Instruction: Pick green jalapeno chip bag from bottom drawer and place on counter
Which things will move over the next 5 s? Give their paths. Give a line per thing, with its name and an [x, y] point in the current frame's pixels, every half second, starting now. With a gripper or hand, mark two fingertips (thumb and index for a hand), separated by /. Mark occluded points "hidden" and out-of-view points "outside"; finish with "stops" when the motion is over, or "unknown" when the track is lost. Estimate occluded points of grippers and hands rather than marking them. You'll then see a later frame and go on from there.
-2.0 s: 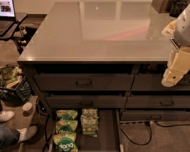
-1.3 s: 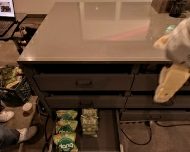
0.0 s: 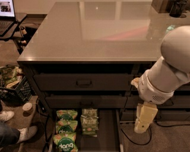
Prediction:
robot gripper: [138, 131]/[132, 83] [124, 138]/[120, 95] [115, 141]/[113, 102] [109, 142]/[109, 106] [102, 143]/[105, 110] [96, 139]/[102, 110] [94, 138]/[100, 111] [90, 142]/[96, 115] [84, 142]/[92, 117] [80, 140]/[89, 117] [78, 137]/[88, 116]
human hand: outside [8, 80]/[7, 88] [7, 78]/[6, 87] [4, 75]/[4, 84] [2, 72]/[3, 81] outside outside outside outside outside outside

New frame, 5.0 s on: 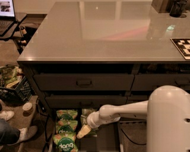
robot gripper: [78, 137]/[88, 116] [79, 134]/[88, 114] [81, 132]/[89, 113] [83, 131]/[90, 112] [84, 130]/[90, 114] [85, 128]/[90, 117] [86, 127]/[89, 120] [87, 125]/[89, 120] [87, 124]/[89, 120] [89, 123]/[90, 120] [93, 123]/[94, 120]
human hand: outside [0, 85]/[2, 90] [2, 85]/[4, 90] [6, 83]/[7, 90] outside outside outside outside outside outside outside

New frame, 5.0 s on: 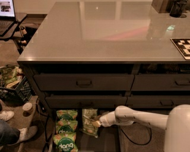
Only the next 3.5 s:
green Kettle jalapeno chip bag: [90, 127] [93, 125] [96, 121] [98, 118] [100, 115] [101, 112] [102, 110] [101, 112]
robot gripper: [93, 123]/[94, 120] [95, 122]/[96, 118] [98, 118]/[99, 115] [100, 115]/[101, 112] [102, 112]/[103, 109] [103, 109]/[104, 106] [103, 107]/[104, 104] [102, 109]/[104, 105]

